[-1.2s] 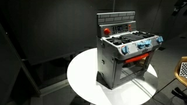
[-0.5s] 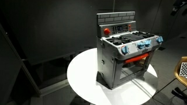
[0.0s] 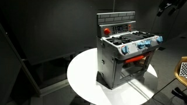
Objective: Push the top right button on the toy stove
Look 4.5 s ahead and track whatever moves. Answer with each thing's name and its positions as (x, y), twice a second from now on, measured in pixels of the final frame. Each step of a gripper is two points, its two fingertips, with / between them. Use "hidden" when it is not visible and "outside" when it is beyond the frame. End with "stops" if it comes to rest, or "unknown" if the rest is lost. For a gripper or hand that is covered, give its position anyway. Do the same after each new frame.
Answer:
black robot gripper: (158, 16)/(169, 15) (149, 19)/(160, 18) (140, 22)/(152, 21) (133, 24)/(144, 23) (131, 25)/(142, 24) (130, 25)/(141, 24) (136, 25)/(147, 23) (146, 23)/(158, 20) (156, 19)/(168, 17) (166, 16)/(177, 13)

